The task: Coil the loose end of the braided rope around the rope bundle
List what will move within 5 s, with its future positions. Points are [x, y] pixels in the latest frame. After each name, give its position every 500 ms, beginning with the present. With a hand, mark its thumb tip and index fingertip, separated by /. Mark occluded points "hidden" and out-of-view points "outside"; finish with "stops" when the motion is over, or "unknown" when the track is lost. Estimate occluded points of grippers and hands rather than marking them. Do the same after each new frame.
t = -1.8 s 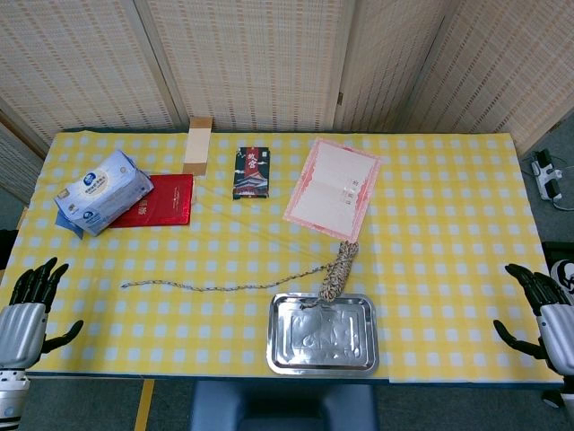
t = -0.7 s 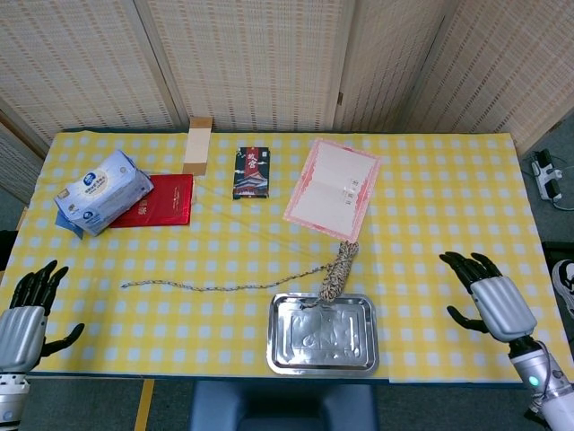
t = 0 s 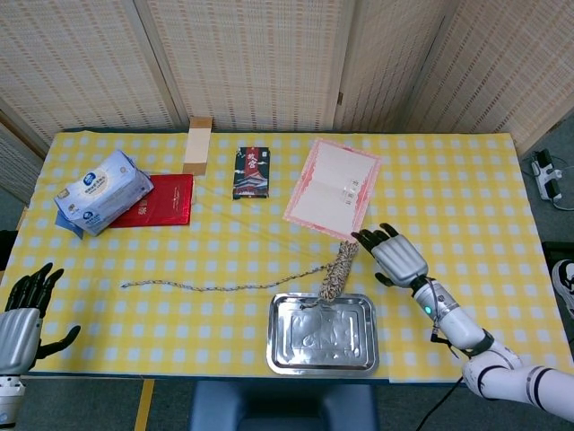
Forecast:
braided rope bundle: [335, 272] [335, 272] [335, 274] [328, 276] [330, 268] [336, 263] [338, 262] stops
left robot hand: [80, 326]/[64, 269] [77, 330]/[62, 273] [79, 330]/[65, 273] [80, 325]/[66, 268] [111, 305]/[114, 269] [159, 286]/[163, 263] [163, 285]/[165, 264] [167, 285]/[168, 270] [169, 285]/[171, 277] stops
right robot hand: [376, 275]/[352, 233] [346, 275]/[323, 247] [343, 277]/[328, 257] [337, 274]/[326, 257] [346, 268]/[333, 248] [353, 264]/[341, 242] [355, 263]/[342, 241] stops

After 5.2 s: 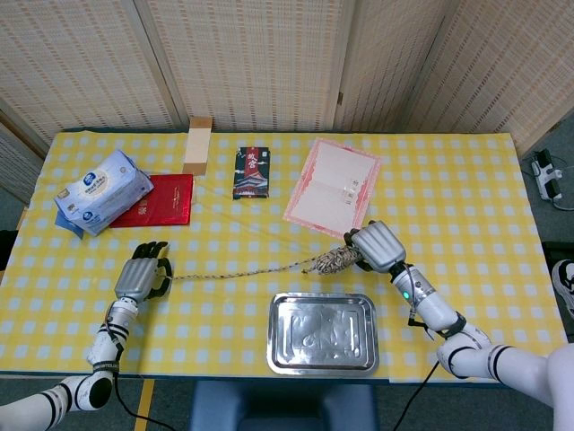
braided rope bundle: [340, 259] [324, 265] [308, 278] [288, 278] [272, 284] [262, 251] [279, 216] [312, 207] [329, 219] [331, 239] [302, 268]
left robot hand: [169, 279]/[170, 276] [190, 260]/[192, 257] [224, 235]/[227, 232] [255, 236]/[258, 233] [267, 233]/[270, 231] [266, 255]/[269, 251] [256, 270]/[259, 268] [229, 266]/[232, 263] [211, 257]/[213, 253] [203, 248]/[205, 244] [222, 236]/[224, 233]
right robot hand: [356, 261]/[346, 240] [339, 268]/[331, 247] [326, 280]/[317, 260] [307, 281]/[298, 261] [289, 287]/[281, 268] [281, 265]/[275, 239] [283, 230]/[291, 209] [310, 218]/[321, 195] [326, 234]/[338, 202] [330, 255]/[336, 222] [311, 280]/[307, 251]

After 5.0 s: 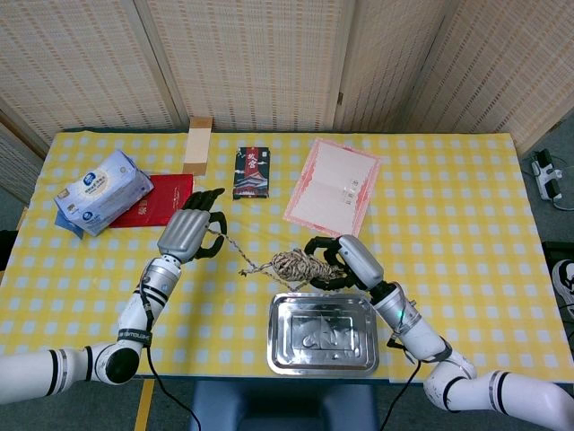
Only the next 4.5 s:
braided rope bundle: [302, 268] [282, 280] [270, 277] [276, 253] [290, 228] [300, 224] [298, 238] [308, 235] [324, 233] [338, 234]
left robot hand: [222, 236]/[224, 233] [256, 236]/[259, 233] [276, 248]/[280, 244] [268, 253]/[271, 248] [247, 255]/[251, 252] [227, 253]/[230, 250] [222, 244]/[225, 242] [221, 258]/[225, 208] [180, 254]/[181, 202] [116, 264]/[109, 217]
right robot hand: [311, 280]/[307, 251] [293, 291]/[290, 268] [279, 288]/[280, 263] [280, 265]/[285, 241] [291, 242]/[299, 219] [298, 241]/[308, 208] [296, 254]/[303, 222] [308, 254]/[312, 218] [330, 250]/[331, 219] [345, 251]/[346, 218]

